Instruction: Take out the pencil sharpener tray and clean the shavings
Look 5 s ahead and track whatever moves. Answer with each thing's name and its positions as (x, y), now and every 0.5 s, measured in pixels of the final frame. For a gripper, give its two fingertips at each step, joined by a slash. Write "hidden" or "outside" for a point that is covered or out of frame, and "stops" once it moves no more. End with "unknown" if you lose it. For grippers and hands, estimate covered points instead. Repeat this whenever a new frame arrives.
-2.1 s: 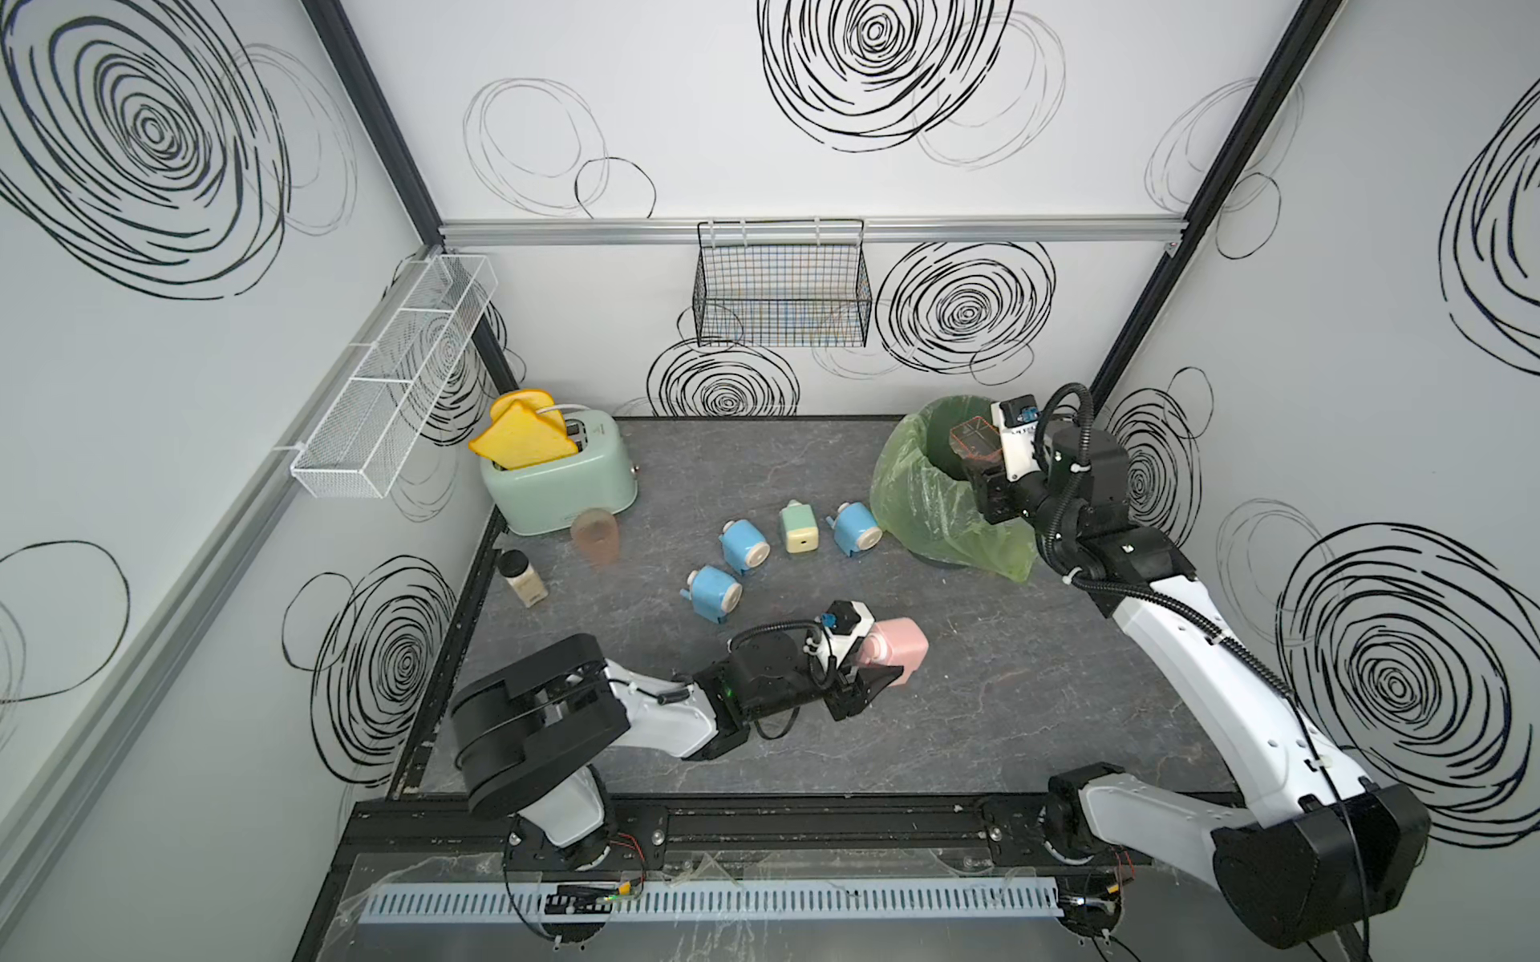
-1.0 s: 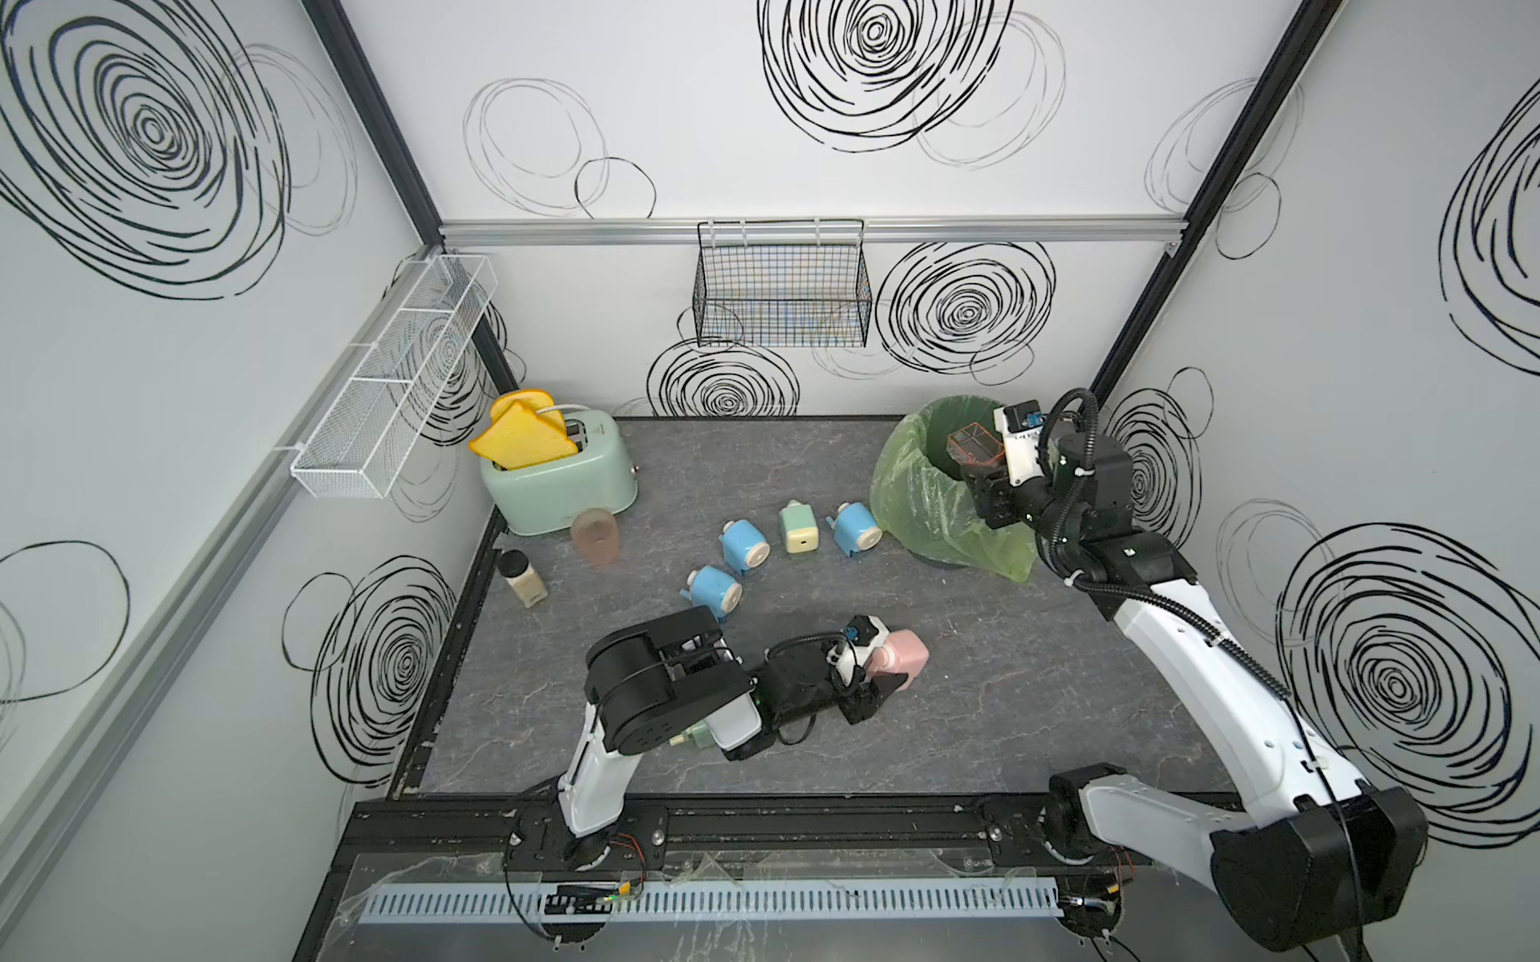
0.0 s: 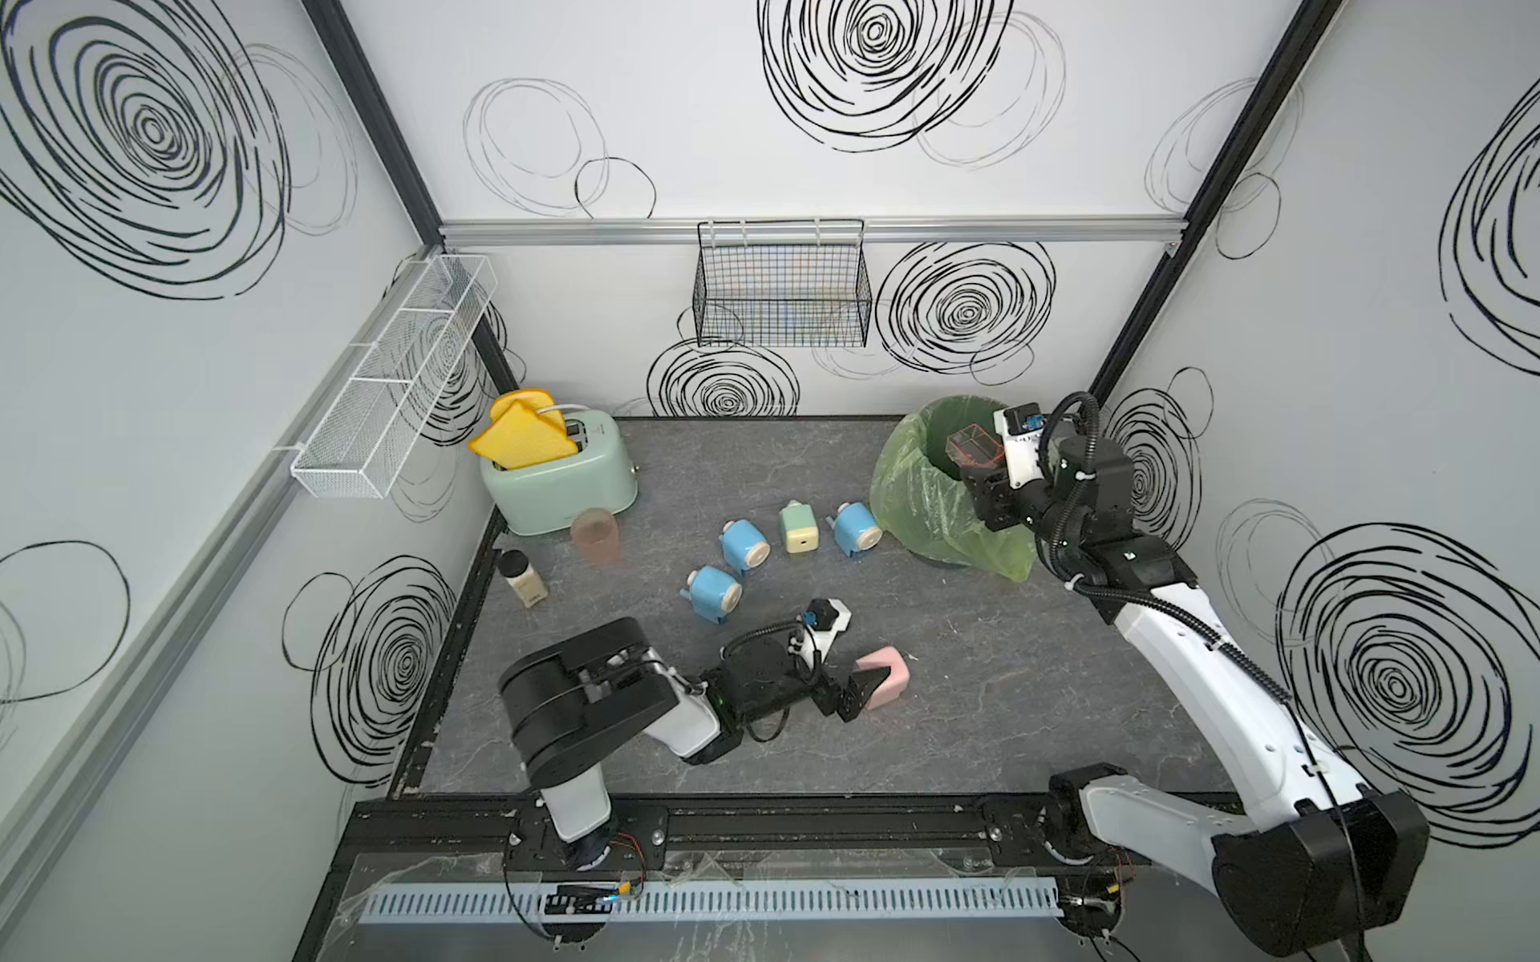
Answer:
translucent pink shavings tray: (975, 450) (970, 462) (949, 470) (924, 495) (904, 505) stops
robot's left gripper: (850, 628)/(889, 671) (840, 474)/(887, 499) (902, 445)/(934, 463) (903, 468)/(922, 480) (898, 476)/(906, 481) (898, 487)/(903, 489) (898, 483)/(902, 486) (906, 486)/(909, 488) stops
robot's right gripper: (964, 470)/(998, 460) (959, 483)/(991, 472) (938, 496)/(970, 476) (914, 521)/(943, 493) (900, 520)/(928, 490) (891, 523)/(924, 484) (886, 534)/(924, 486) (887, 543)/(931, 489) (875, 553)/(920, 497) (882, 538)/(921, 494) (885, 528)/(916, 495)

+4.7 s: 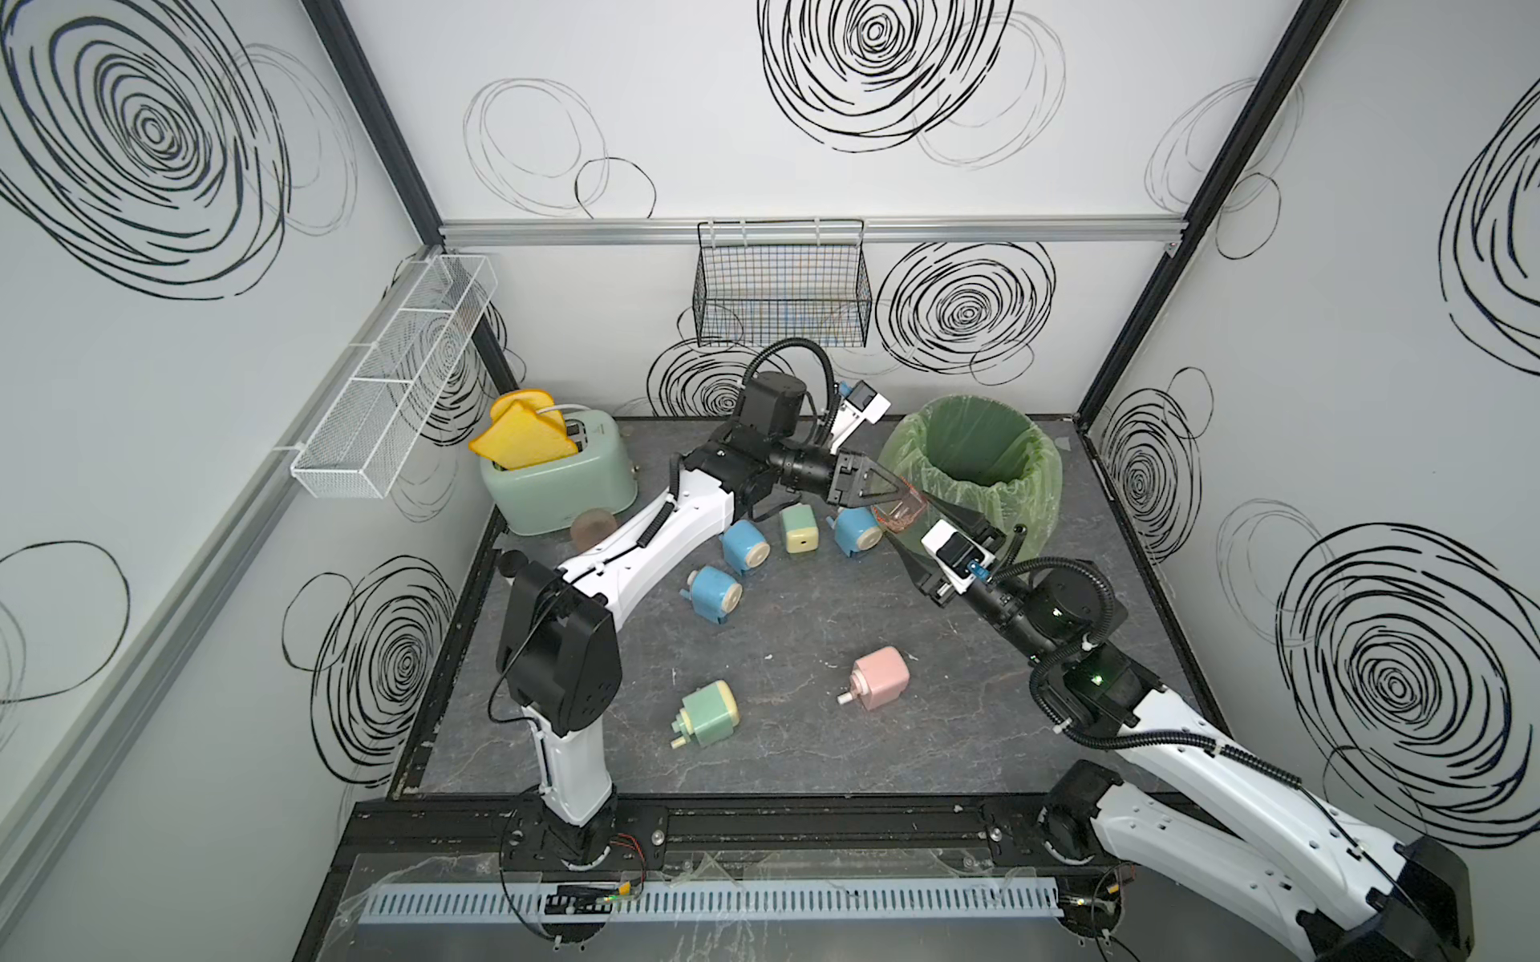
translucent pink shavings tray: (898, 507) (895, 503) (923, 494) (973, 459) (996, 412) (989, 393) (979, 402) (967, 427) (967, 446) (999, 456) (1015, 499)
robot's left gripper: (910, 494)/(912, 495) (911, 496)/(914, 497) (906, 479)/(918, 483) (823, 460)/(847, 461) (770, 483)/(800, 492) (765, 490)/(797, 501) (761, 489)/(793, 500) (760, 493)/(792, 503) (760, 493)/(792, 503) (770, 498)/(801, 510) (792, 512)/(823, 528)
robot's right gripper: (884, 534)/(919, 495) (884, 526)/(915, 494) (899, 517)/(930, 486) (961, 469)/(998, 446) (978, 413)/(1012, 398) (974, 409)/(1008, 398) (955, 418)/(988, 406) (960, 447)/(992, 431) (945, 446)/(976, 428) (1012, 450)/(1049, 443) (1007, 511)/(1041, 501)

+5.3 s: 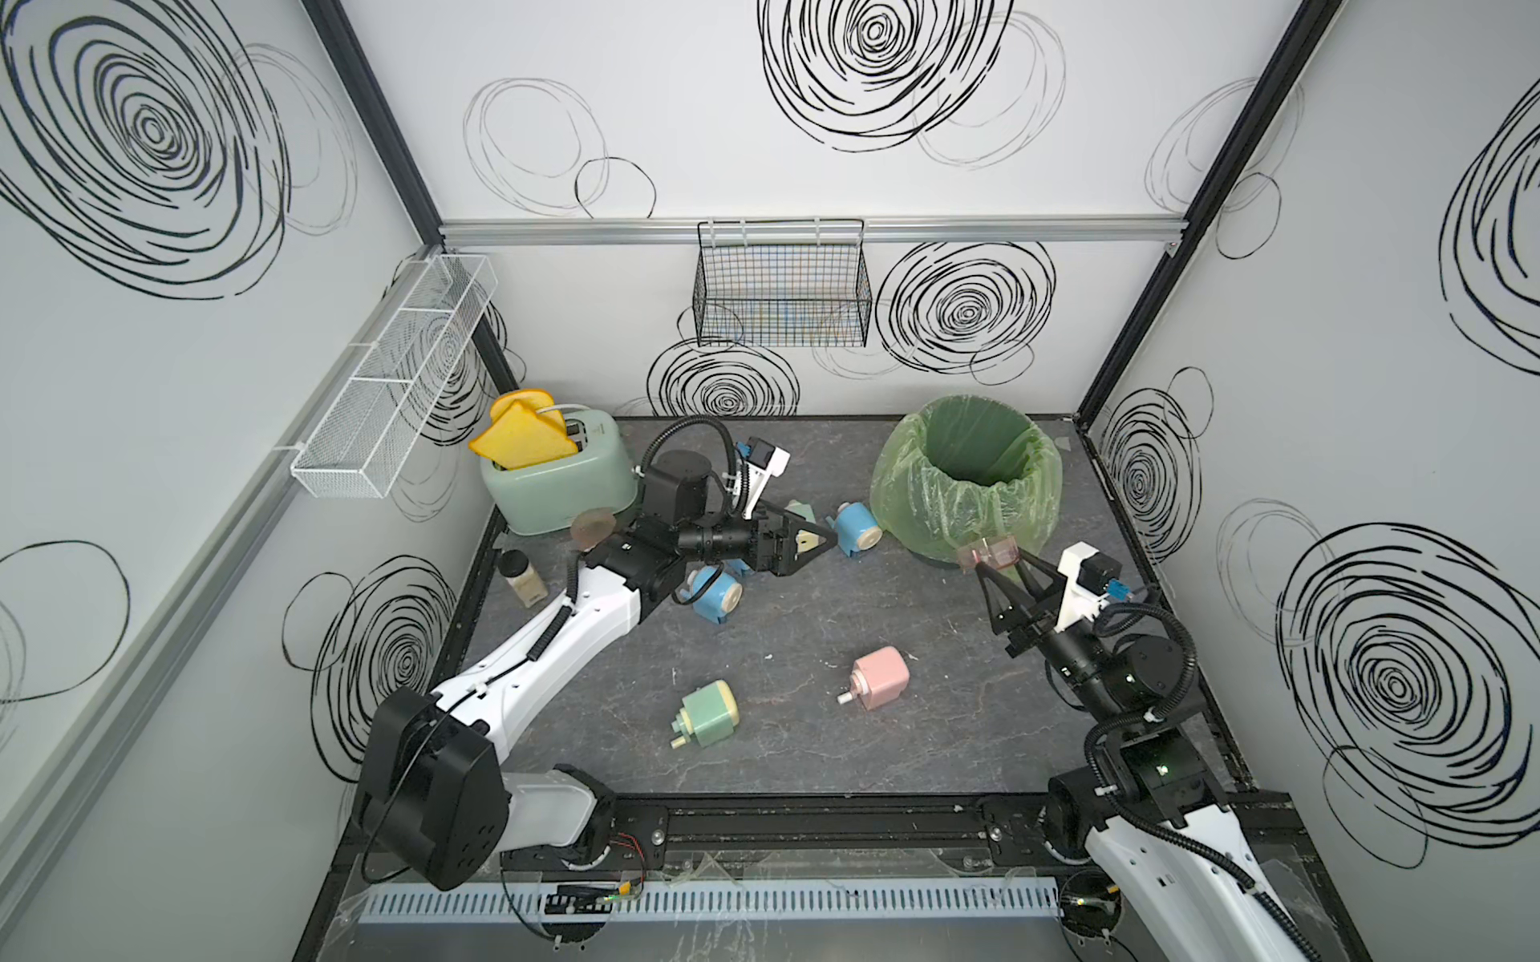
translucent pink shavings tray: (989, 556) (960, 604) (962, 633) (955, 635) (955, 635) (955, 635) hidden (955, 635) (955, 635) hidden hidden
robot's left gripper: (806, 524)/(837, 542) (810, 551)/(841, 570) (814, 557)/(846, 575) (814, 557)/(846, 575) (814, 559)/(845, 577) (796, 560)/(829, 570) (782, 567)/(815, 572) (779, 566)/(812, 571) stops
robot's right gripper: (979, 564)/(1008, 551) (945, 608)/(972, 602) (947, 617)/(976, 618) (936, 617)/(968, 618) (928, 612)/(974, 613) (905, 600)/(958, 594) (851, 656)/(901, 631) (844, 678)/(896, 651) (846, 680)/(900, 653) (853, 670)/(907, 648) (858, 667)/(892, 654)

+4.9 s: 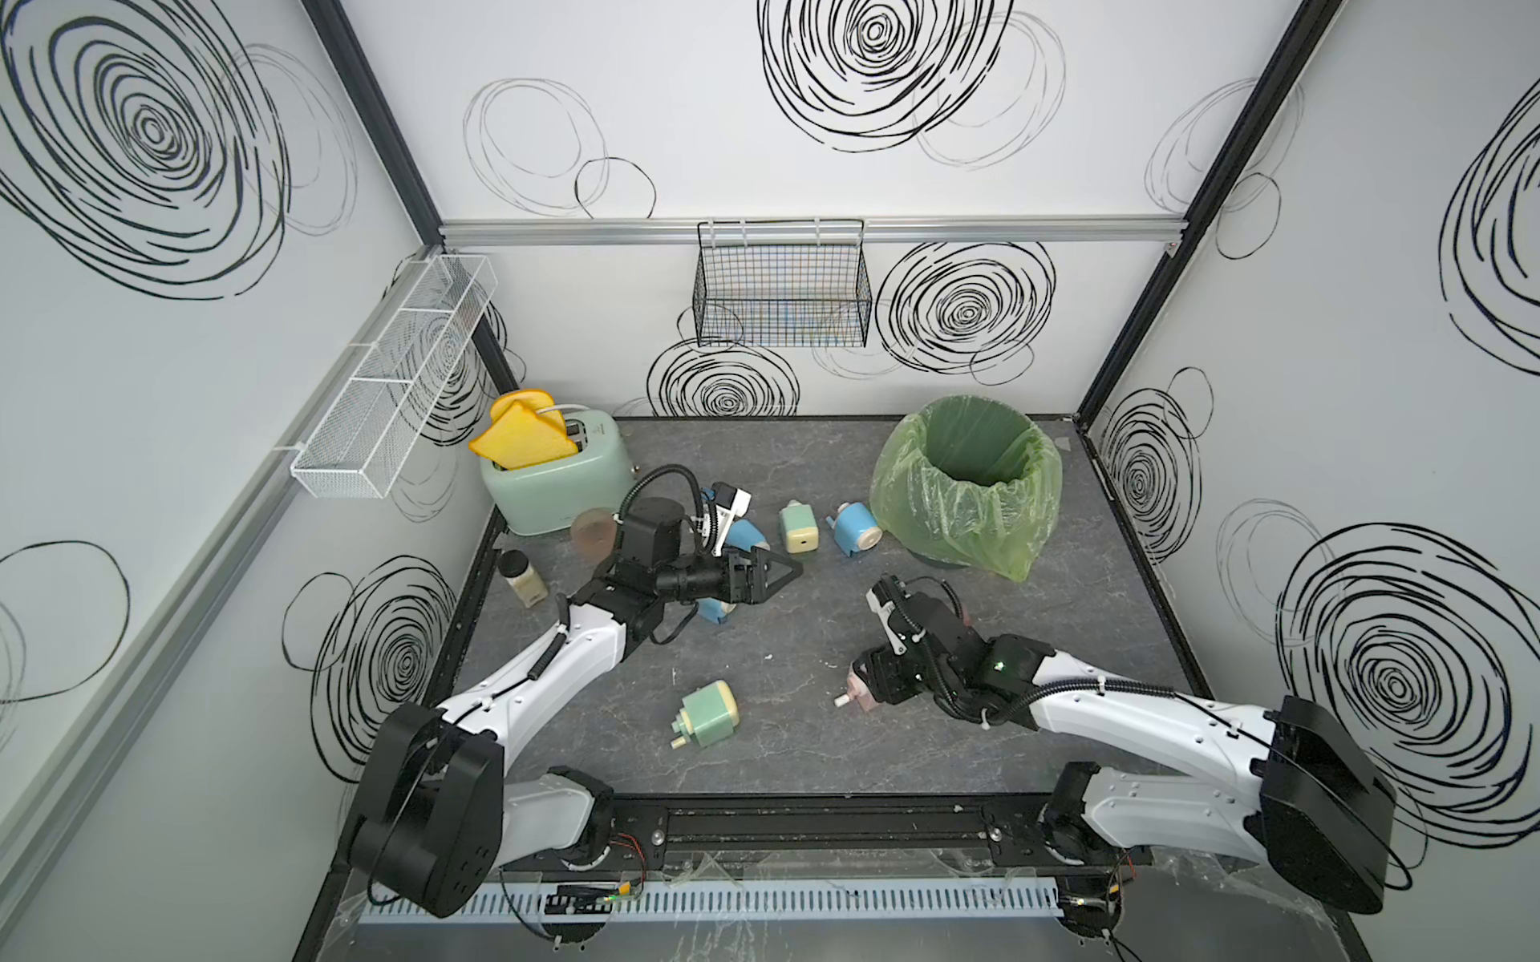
pink pencil sharpener: (876, 681) (897, 648) (919, 624) (957, 616) (982, 615) (996, 611) stops
translucent pink shavings tray: hidden hidden hidden hidden hidden hidden (1037, 618) (1037, 618) (1037, 618) (1042, 634) (1042, 657)
robot's right gripper: (857, 669)/(890, 655) (887, 635)/(923, 628) (897, 602)/(932, 599) (936, 601)/(973, 603) (973, 594)/(1010, 602) (979, 584)/(1030, 594) (1043, 563)/(1102, 589) (1043, 584)/(1099, 614) (1046, 586)/(1103, 616) (1033, 601)/(1090, 633) (1046, 595)/(1104, 632)

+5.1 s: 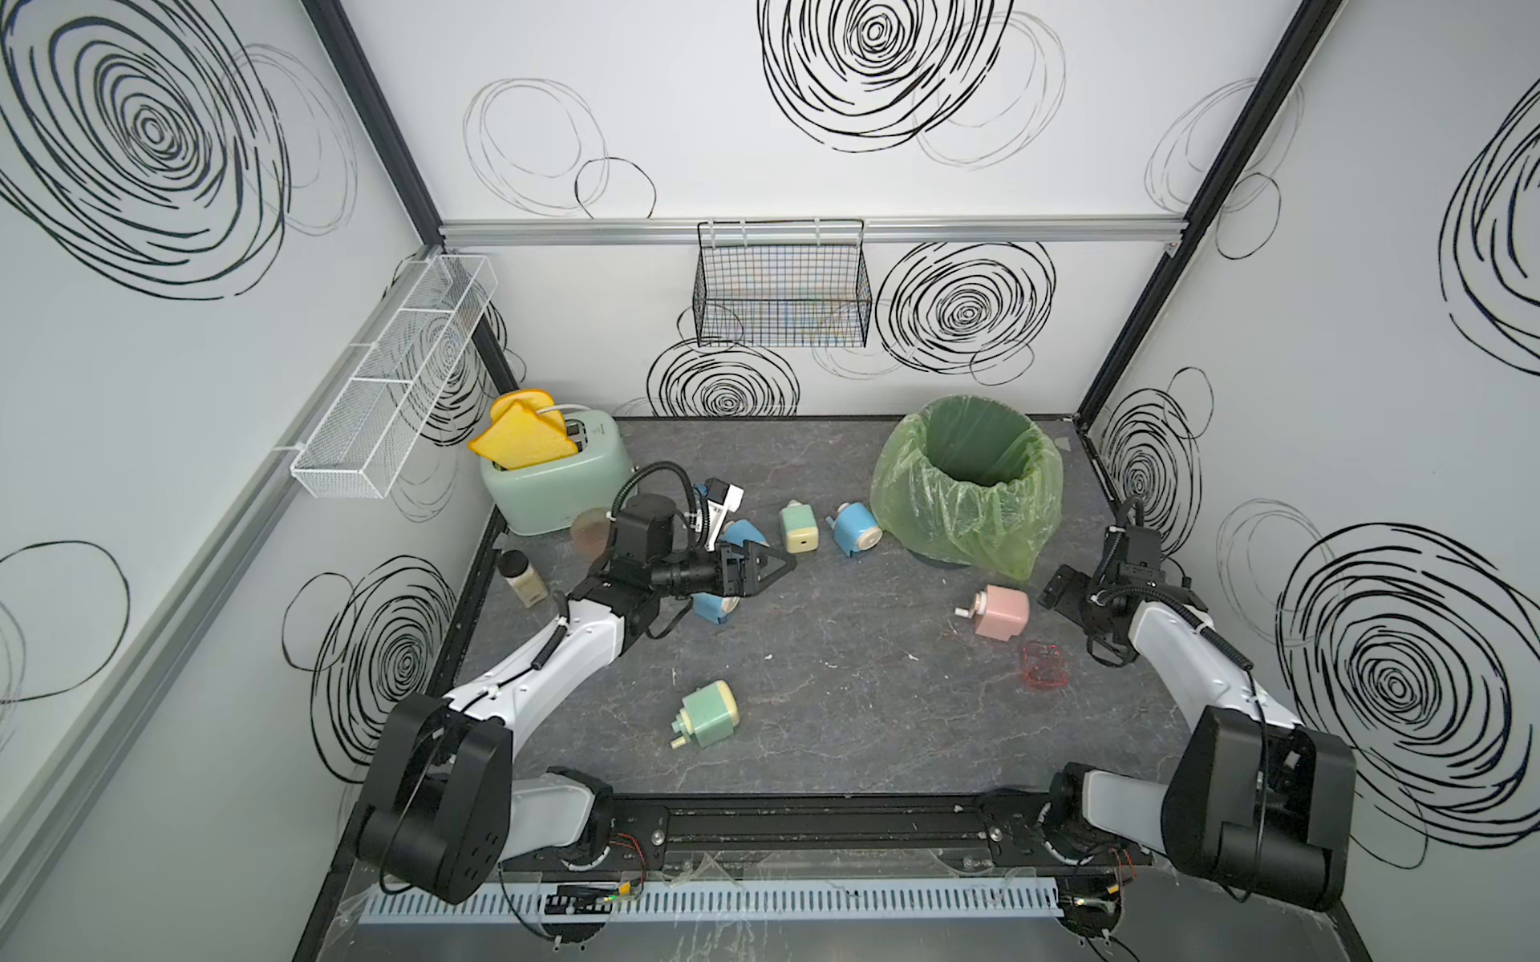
mint green pencil sharpener: (707, 714) (707, 714) (707, 714) (707, 714) (707, 714) (714, 706) (730, 685) (751, 666) (788, 653) (819, 644) (826, 648)
robot's left gripper: (767, 561)/(795, 563) (762, 557)/(792, 559) (729, 558)/(772, 559) (691, 616)/(742, 612) (638, 596)/(684, 576) (640, 589)/(682, 571) (646, 587)/(686, 570) (736, 583)/(769, 600) (787, 595)/(808, 637) (801, 613)/(813, 658) (808, 615)/(819, 664)
robot's right gripper: (1052, 595)/(1110, 633) (1011, 560)/(1065, 587) (864, 645)/(915, 626) (808, 714)/(824, 658) (741, 733)/(738, 666) (706, 735)/(695, 670) (722, 734)/(716, 697) (769, 675)/(769, 638) (807, 675)/(810, 640) (822, 668)/(824, 633) (828, 673)/(829, 639)

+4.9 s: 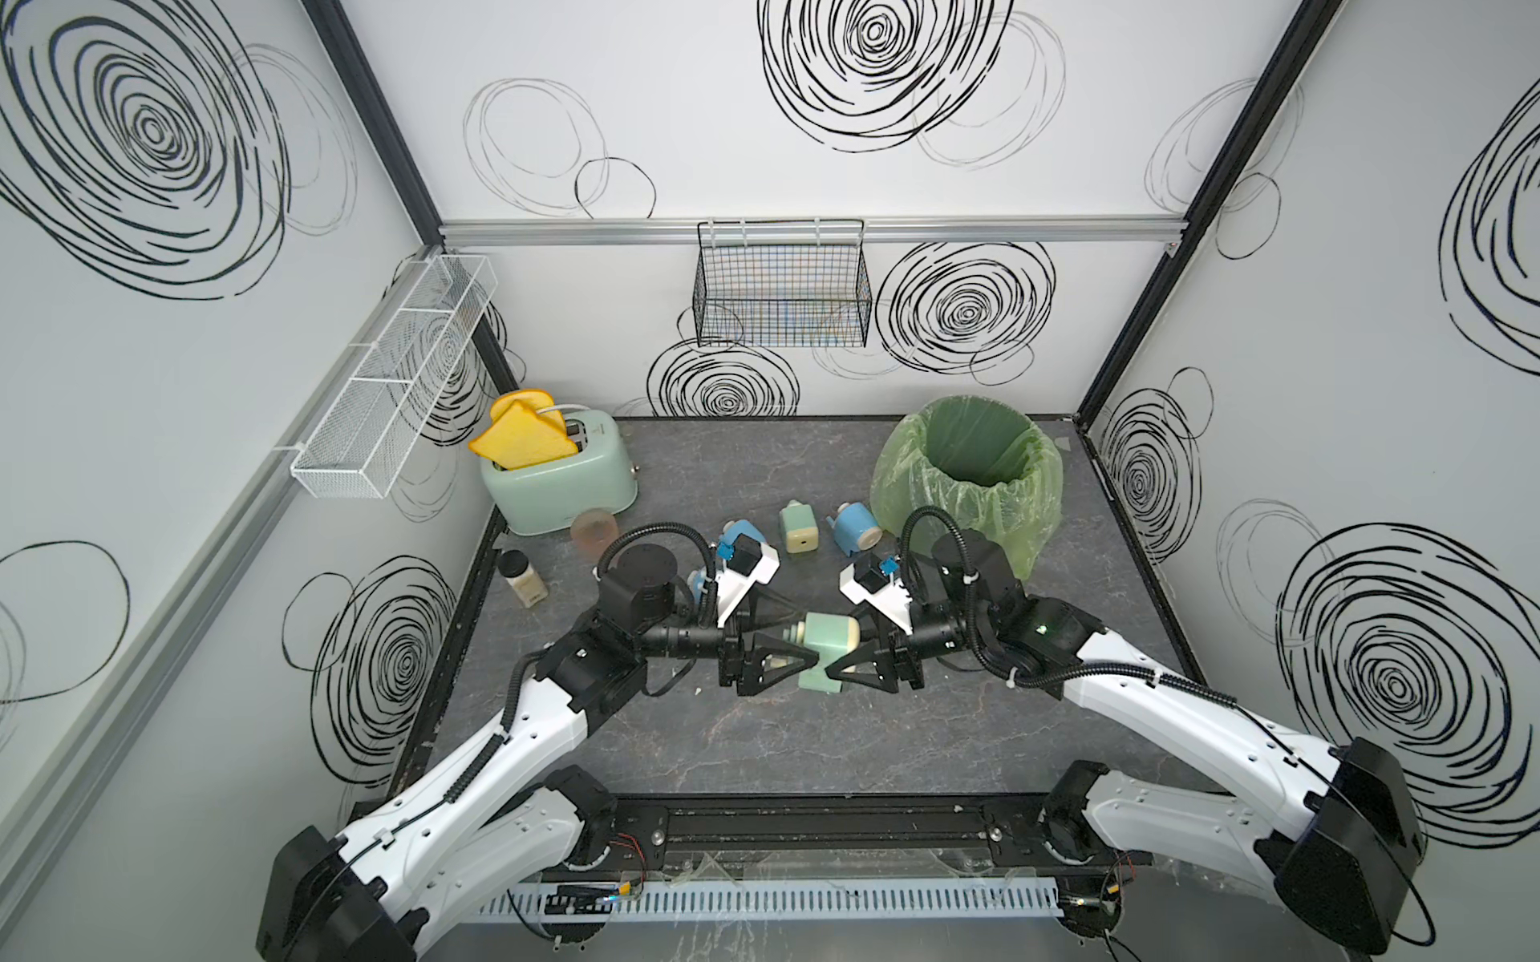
mint green pencil sharpener: (825, 649) (827, 641) (824, 644) (809, 631) (798, 624) (796, 617) (793, 611) (789, 605) (782, 591) (772, 571) (768, 568)
clear yellowish shavings tray: hidden hidden hidden hidden hidden hidden hidden (839, 614) (848, 588) (859, 557) (902, 507)
robot's left gripper: (807, 617)/(818, 662) (801, 608)/(815, 658) (813, 629)/(816, 664) (796, 615)/(799, 646) (789, 605)/(789, 640) (784, 598)/(787, 633) (781, 596)/(786, 630) (777, 590)/(783, 623) (773, 580)/(783, 612) (753, 560)/(773, 584) (757, 547)/(779, 568)
robot's right gripper: (827, 673)/(828, 639) (829, 665)/(826, 628) (827, 668)/(823, 630) (844, 666)/(835, 607) (831, 653)/(820, 590) (819, 648)/(809, 596) (822, 636)/(816, 602) (848, 624)/(847, 592) (851, 624)/(850, 591) (867, 589)/(875, 560) (905, 483)/(934, 462)

